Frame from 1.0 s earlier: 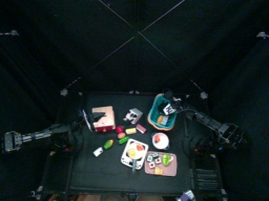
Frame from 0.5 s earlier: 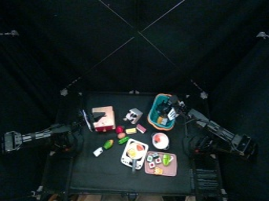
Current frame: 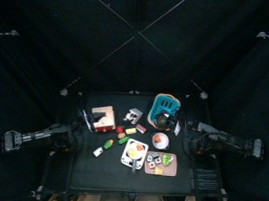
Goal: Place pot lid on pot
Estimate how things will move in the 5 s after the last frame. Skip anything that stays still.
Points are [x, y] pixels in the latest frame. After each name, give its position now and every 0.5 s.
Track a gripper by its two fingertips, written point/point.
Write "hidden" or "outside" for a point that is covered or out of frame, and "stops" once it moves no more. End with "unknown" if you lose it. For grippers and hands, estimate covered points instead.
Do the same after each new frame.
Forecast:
dark translucent pot lid: [162, 122] [162, 140] [162, 139] [162, 140] [161, 140] stops
robot's right gripper: [163, 122]/[165, 117] [161, 141]/[162, 135] [162, 141]/[164, 136] [162, 143]/[164, 138] [161, 143]/[163, 138] stops

